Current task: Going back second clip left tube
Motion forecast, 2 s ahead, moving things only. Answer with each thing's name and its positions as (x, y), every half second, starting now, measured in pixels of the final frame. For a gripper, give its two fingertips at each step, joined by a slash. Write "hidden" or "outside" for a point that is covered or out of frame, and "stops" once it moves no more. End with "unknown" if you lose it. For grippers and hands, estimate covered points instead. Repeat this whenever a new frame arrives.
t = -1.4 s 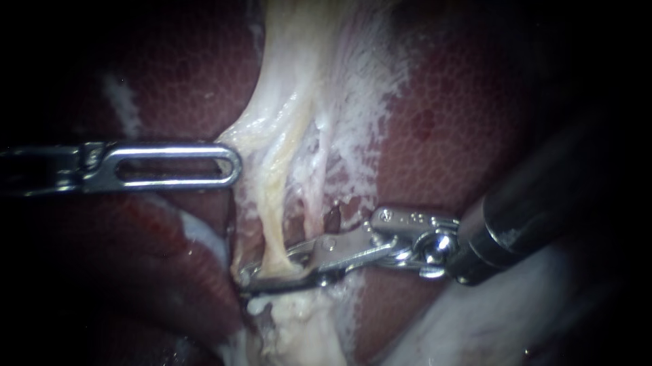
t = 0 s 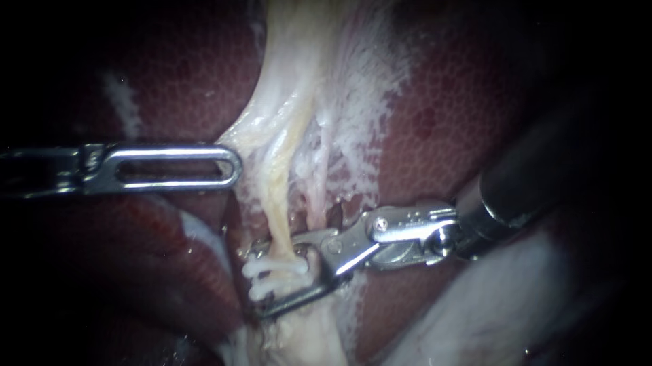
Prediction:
right gripper: (251, 250)/(259, 314) (277, 234)/(279, 301) (310, 219)/(319, 283) (381, 176)/(393, 248) (396, 169)/(409, 241)

